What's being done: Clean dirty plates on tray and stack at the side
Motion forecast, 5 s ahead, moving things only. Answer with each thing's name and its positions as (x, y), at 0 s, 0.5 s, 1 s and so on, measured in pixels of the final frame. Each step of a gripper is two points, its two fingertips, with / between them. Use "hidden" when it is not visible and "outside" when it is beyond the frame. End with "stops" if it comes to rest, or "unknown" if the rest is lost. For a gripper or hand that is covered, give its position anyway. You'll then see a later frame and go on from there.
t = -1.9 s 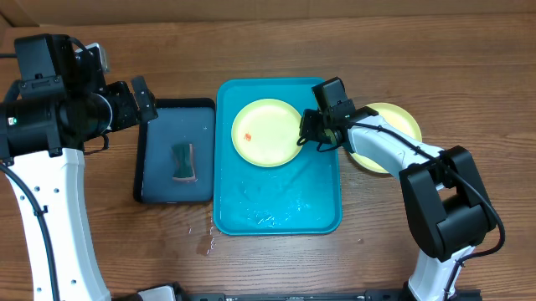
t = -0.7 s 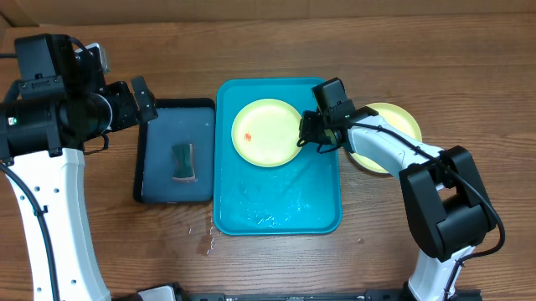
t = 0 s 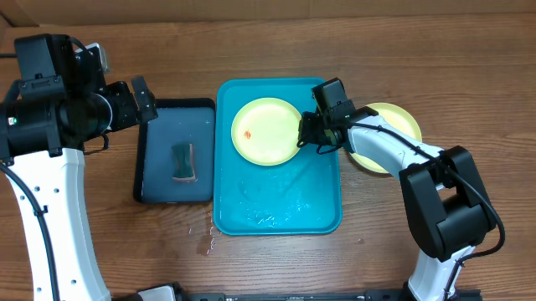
green sponge: (183, 162) (183, 162) (183, 162) (183, 162) (183, 162) (182, 162) (181, 163) (180, 159) (178, 145) (173, 123) (184, 145)
robot's left gripper: (107, 116)/(154, 100) (107, 116)/(154, 100) (110, 113)/(156, 95) (182, 159)/(220, 149) (179, 165)/(196, 162) (170, 170)/(180, 167) (173, 164)/(184, 161) (179, 164)/(181, 164) (178, 144)/(178, 144) (171, 124)/(172, 123) (185, 144)/(185, 144)
robot's right gripper: (305, 133)/(306, 133) (295, 131)/(316, 135) (294, 132)/(317, 135) (291, 131)/(320, 136) (291, 131)/(320, 135) (291, 130)/(320, 135) (290, 130)/(320, 135) (290, 130)/(320, 135) (298, 133)/(314, 135) stops

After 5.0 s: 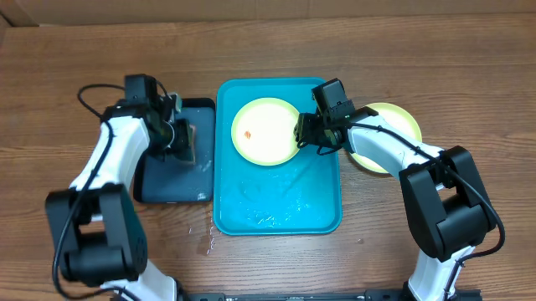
robot's left gripper: (185, 144)/(185, 144) (182, 150)/(192, 148) (180, 150)/(189, 148) (179, 148)/(188, 146) (182, 151)/(191, 150) (182, 151)/(191, 150) (182, 151)/(191, 150) (183, 151)/(190, 149) (184, 150)/(189, 150) (185, 147)/(185, 147) (176, 127)/(176, 127)
robot's right gripper: (297, 133)/(315, 136) (297, 133)/(315, 136) (297, 133)/(315, 136) (296, 133)/(315, 136) (295, 133)/(317, 136) (300, 132)/(311, 134) (304, 134)/(305, 134) (305, 134)/(305, 134) (302, 138)/(307, 139) (302, 143)/(302, 143) (297, 137)/(300, 137)

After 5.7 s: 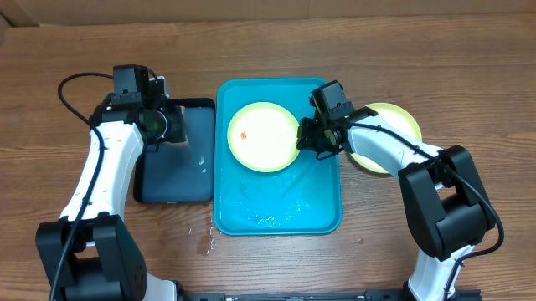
green sponge: (177, 125) (173, 118) (176, 114) (203, 100) (254, 125) (257, 128) (259, 132) (262, 135) (249, 128) (248, 134) (267, 140)
robot's left gripper: (175, 126)/(175, 126) (170, 115)/(170, 114) (169, 120)/(169, 120) (208, 102)/(208, 102) (251, 124)/(251, 124) (246, 129)/(246, 129) (248, 135)/(248, 135) (264, 133)/(264, 133) (247, 125)/(247, 125) (246, 134)/(246, 134) (266, 138)/(266, 138)

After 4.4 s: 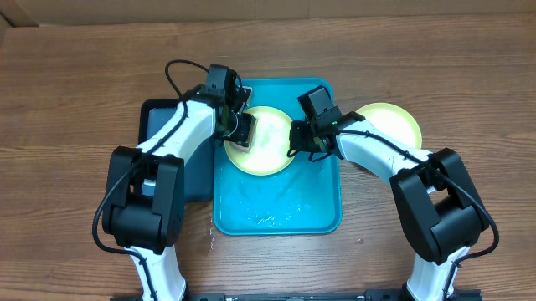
green sponge: (244, 133) (263, 139) (262, 123) (253, 130) (257, 128) (253, 122) (248, 127) (264, 112) (258, 116) (247, 130) (228, 143)
robot's left gripper: (245, 133)/(245, 133) (262, 140)/(263, 140) (259, 115)/(259, 115) (248, 133)/(248, 133) (261, 124)/(261, 124) (248, 123)/(248, 123) (244, 131)/(245, 131) (265, 119)/(266, 119) (250, 123)/(251, 123) (241, 134)/(241, 134) (261, 136)/(261, 136)

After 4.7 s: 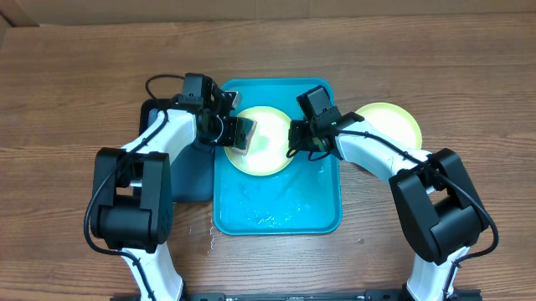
yellow plate: (260, 140) (260, 140) (260, 140) (260, 140) (259, 140) (257, 139) (256, 134) (256, 127) (235, 107) (197, 108) (167, 90)
green sponge: (243, 135) (218, 147) (193, 159) (182, 166) stops
robot's left gripper: (243, 137)/(243, 137) (248, 113)/(248, 113) (182, 152)/(182, 152) (165, 164)/(196, 154) (122, 107)/(163, 90) (116, 107)/(158, 90) stops
robot's right gripper: (297, 140)/(297, 140) (293, 140)/(299, 140) (292, 140)/(300, 140) (292, 140)/(300, 140) (292, 137)/(298, 137) (289, 137)/(300, 138) (293, 144)/(297, 145) (294, 135)/(294, 135) (277, 102)/(278, 102) (238, 106)/(238, 106) (206, 77)/(206, 77)

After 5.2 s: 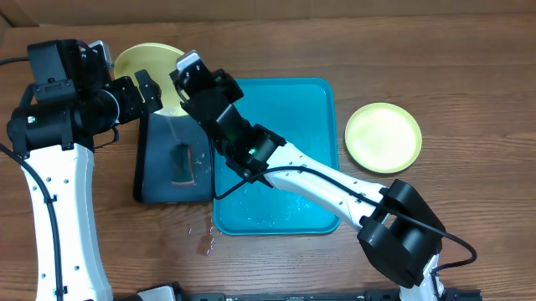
yellow plate: (154, 79) (148, 64) (148, 64) (151, 67) (167, 92) (193, 121) (274, 86) (365, 92) (376, 120) (383, 137) (382, 137)
robot's right gripper: (200, 65)/(201, 65) (195, 52)/(195, 51) (195, 52)/(195, 51) (197, 53)/(197, 53) (206, 75)/(206, 75) (230, 114)/(230, 114) (329, 82)/(329, 82) (417, 106)/(417, 106) (422, 147)/(424, 148) (401, 152)/(437, 170) (383, 152)/(411, 167)

